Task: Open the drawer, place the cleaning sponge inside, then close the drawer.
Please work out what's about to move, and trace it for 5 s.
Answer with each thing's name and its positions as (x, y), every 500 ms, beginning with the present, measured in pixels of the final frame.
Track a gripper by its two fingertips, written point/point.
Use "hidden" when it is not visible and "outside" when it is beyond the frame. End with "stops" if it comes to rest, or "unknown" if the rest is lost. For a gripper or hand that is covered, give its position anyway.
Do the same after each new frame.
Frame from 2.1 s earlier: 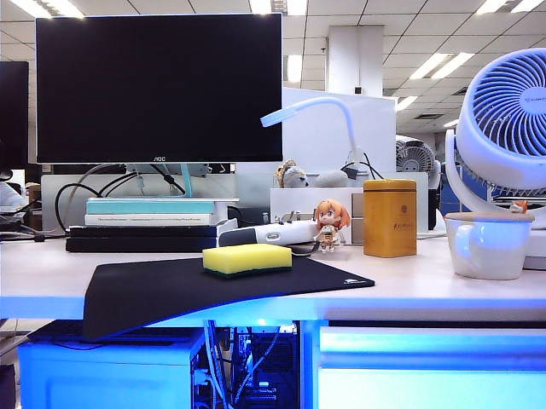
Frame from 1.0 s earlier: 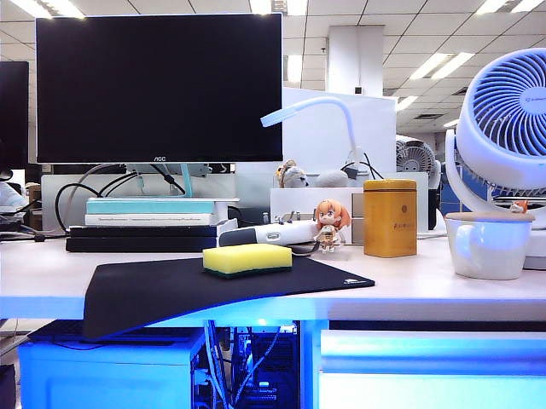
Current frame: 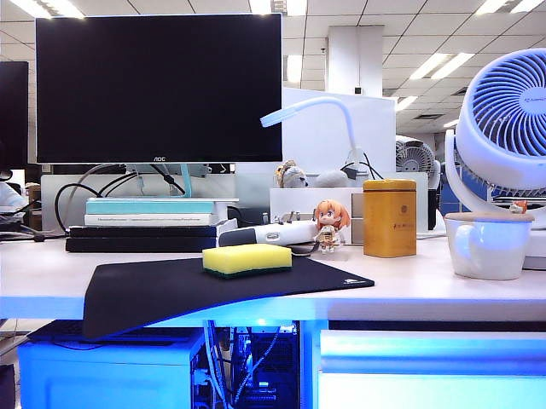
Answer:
robot's right gripper: outside outside outside outside outside (542, 145)/outside (537, 242)/(541, 243) (537, 298)/(541, 298) (535, 330)/(539, 331) (538, 338)/(542, 338) outside

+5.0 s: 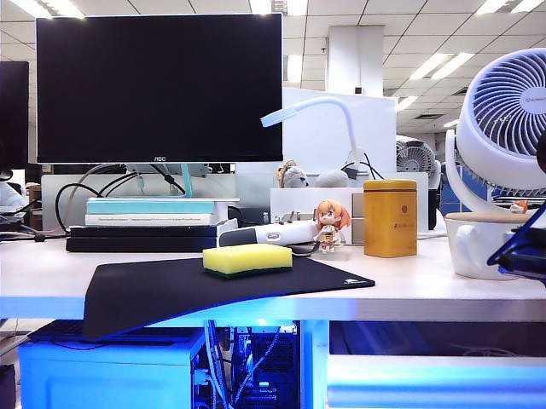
robot's left gripper: outside outside outside outside outside outside outside outside (211, 129)/(258, 113) (233, 220)/(277, 219) (232, 262)/(278, 265)
robot's right gripper: outside outside outside outside outside outside (542, 106)/outside outside outside outside outside

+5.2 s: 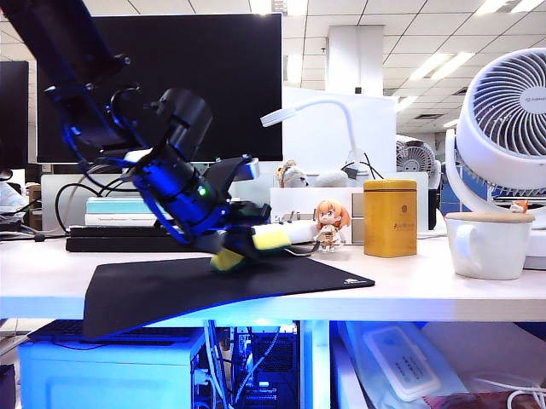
yellow and green sponge: (251, 250) (263, 218) (333, 175) (425, 171) (476, 210) (496, 284) (488, 345) (403, 398) (400, 400) stops
robot's left gripper: (244, 258)/(265, 259) (263, 239)/(266, 239) (317, 184)/(320, 183) (415, 182)/(420, 180) (467, 230)/(472, 228) (485, 293)/(491, 292) (475, 326)/(522, 313) (465, 316)/outside (478, 162)/(482, 160) outside outside

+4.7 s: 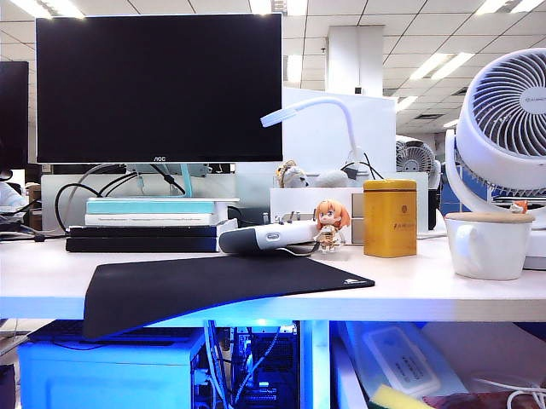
yellow and green sponge: (399, 400) (399, 400) (399, 400) (399, 400) (400, 400) (401, 398) (402, 392) (397, 384) (392, 377) hidden hidden
robot's right gripper: outside outside outside outside outside outside outside outside (477, 406)/(480, 405) (457, 388)/(460, 387) (452, 404)/(456, 403)

